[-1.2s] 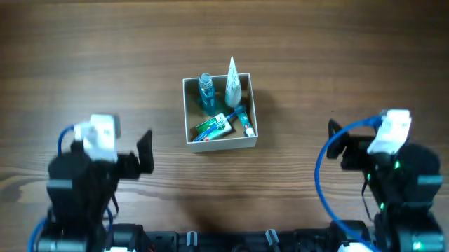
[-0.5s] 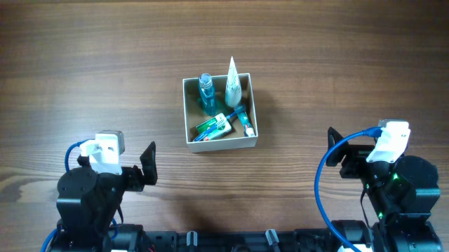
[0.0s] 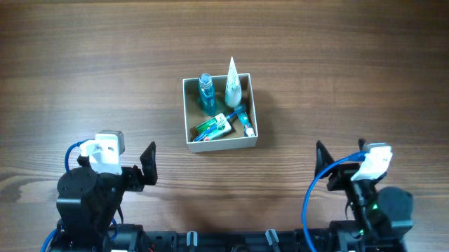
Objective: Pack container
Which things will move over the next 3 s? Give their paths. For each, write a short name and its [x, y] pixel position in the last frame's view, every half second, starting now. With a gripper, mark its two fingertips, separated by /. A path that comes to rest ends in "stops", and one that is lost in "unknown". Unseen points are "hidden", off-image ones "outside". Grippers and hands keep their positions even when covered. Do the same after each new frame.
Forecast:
robot's left gripper: [112, 141]/[153, 144] [112, 141]/[153, 144] [112, 141]/[153, 144] [110, 149]/[151, 150] [107, 128]/[147, 129] [114, 133]/[152, 134] [114, 133]/[152, 134]
robot's right gripper: [319, 142]/[358, 139] [308, 132]/[344, 125] stops

